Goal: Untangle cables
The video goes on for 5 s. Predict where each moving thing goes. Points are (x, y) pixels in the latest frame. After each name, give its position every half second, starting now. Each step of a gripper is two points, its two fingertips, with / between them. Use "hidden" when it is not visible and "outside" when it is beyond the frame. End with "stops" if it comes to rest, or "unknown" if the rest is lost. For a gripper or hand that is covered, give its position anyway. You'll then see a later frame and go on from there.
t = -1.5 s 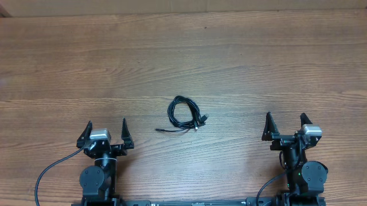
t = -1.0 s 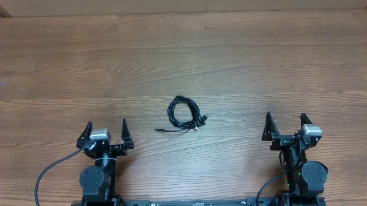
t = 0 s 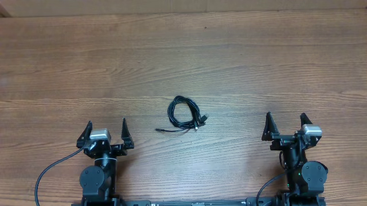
robot's left gripper: (92, 122)/(123, 119) (96, 122)/(127, 121) (95, 122)/(127, 122) (91, 118)/(125, 118) (104, 105)/(135, 108) (121, 98)/(149, 105) (125, 100)/(151, 105) (127, 102)/(154, 107) (148, 108)/(176, 115) (155, 111)/(179, 110) (159, 116)/(178, 114)

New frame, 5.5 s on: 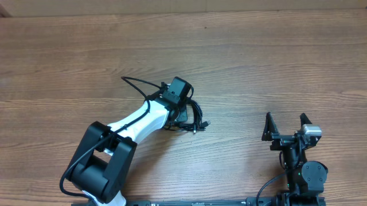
black cable bundle: (186, 116) (185, 112) (184, 99) (180, 101) (180, 103) (179, 105) (179, 105) (179, 106) (179, 108) (180, 117) (185, 125)
robot's left gripper: (174, 114)/(174, 114) (173, 107)/(173, 107) (169, 92)/(169, 92) (162, 96)/(162, 96) (160, 101)/(160, 101) (159, 105)/(159, 104) (160, 105)/(160, 105) (160, 105)/(160, 105) (159, 107)/(159, 107) (163, 108)/(163, 108) (173, 112)/(173, 112)

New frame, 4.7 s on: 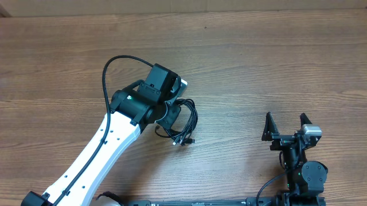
black cable bundle: (181, 121) (188, 129) (194, 133) (200, 133) (206, 130) (208, 128) (205, 126) (202, 123) (199, 121) (199, 116) (198, 115)
robot's left gripper: (168, 110)/(168, 110) (174, 112)/(174, 112) (188, 119)/(188, 119) (192, 119)/(192, 119) (197, 118)/(197, 118) (198, 116)/(198, 116) (198, 113)/(198, 113) (193, 109)/(193, 109) (184, 104)/(184, 104) (158, 99)/(187, 96) (147, 103)/(175, 99)
robot's right gripper: (270, 114)/(300, 114) (259, 117)/(282, 114) (242, 136)/(251, 123) (237, 132)/(244, 123) (229, 128)/(231, 124) (217, 139)/(218, 134) (218, 130)/(218, 129) (214, 127)/(214, 127) (207, 129)/(207, 129) (208, 123)/(208, 123) (208, 122)/(208, 122)

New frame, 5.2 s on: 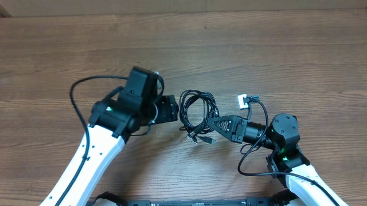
black cable bundle: (198, 115) (200, 113) (201, 110) (193, 103) (191, 104) (196, 111) (200, 108) (206, 99) (208, 96) stops
robot's left gripper: (159, 112)/(178, 108) (186, 117)/(186, 117) (186, 111)/(186, 110) (176, 103)/(176, 102) (176, 103)/(176, 103) (183, 106)/(183, 107) (184, 108)/(184, 108) (164, 109)/(184, 100) (190, 113)/(200, 93) (203, 100)/(204, 99) (201, 103)/(202, 103)
robot's right gripper: (208, 121)/(208, 121) (208, 120)/(208, 120) (209, 119)/(209, 119) (212, 115)/(213, 115) (211, 107)/(215, 103) (208, 104)/(213, 99) (206, 107)/(206, 106) (224, 91)/(224, 91) (220, 93)/(220, 93) (220, 95)/(220, 95) (220, 106)/(220, 106)

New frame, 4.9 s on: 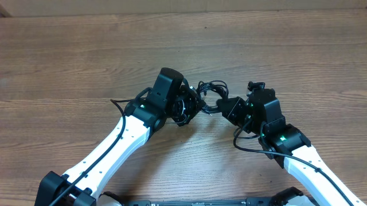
black cable bundle: (211, 97) (198, 92) (197, 96) (197, 93) (200, 96) (203, 98) (200, 105) (189, 65) (195, 81) stops
robot's left gripper: (201, 103)/(202, 102) (190, 94)/(190, 94) (190, 98)/(190, 98) (190, 97)/(190, 97) (195, 97)/(195, 97) (205, 96)/(205, 96) (191, 83)/(191, 83) (185, 62)/(185, 62) (189, 89)/(189, 89) stops
robot's right gripper: (220, 105)/(220, 105) (210, 106)/(226, 114) (208, 108)/(215, 116) (204, 102)/(210, 111) (205, 94)/(210, 105) (208, 106)/(213, 112) (209, 121)/(210, 122) (210, 127)/(221, 132) (213, 104)/(225, 102) (207, 89)/(224, 76) (207, 86)/(224, 72)

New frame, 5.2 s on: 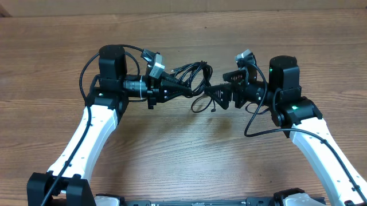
black cable bundle: (194, 82) (194, 86) (195, 84) (196, 81) (196, 81) (193, 79) (196, 80) (201, 81) (206, 81) stops
robot's left gripper: (189, 89)/(189, 89) (189, 91)/(189, 91) (189, 91)/(189, 91) (189, 90)/(189, 90) (192, 88)/(192, 88) (185, 83)/(185, 83) (185, 85)/(185, 85) (194, 91)/(194, 91) (203, 91)/(203, 91) (204, 90)/(204, 90) (204, 87)/(204, 87)
robot's right gripper: (207, 89)/(223, 76) (207, 93)/(223, 82) (207, 91)/(224, 80) (206, 92)/(221, 81) (197, 95)/(201, 86) (199, 102)/(199, 102) (202, 104)/(202, 104) (201, 100)/(201, 100) (202, 96)/(203, 95) (202, 94)/(203, 93) (204, 89)/(206, 89)

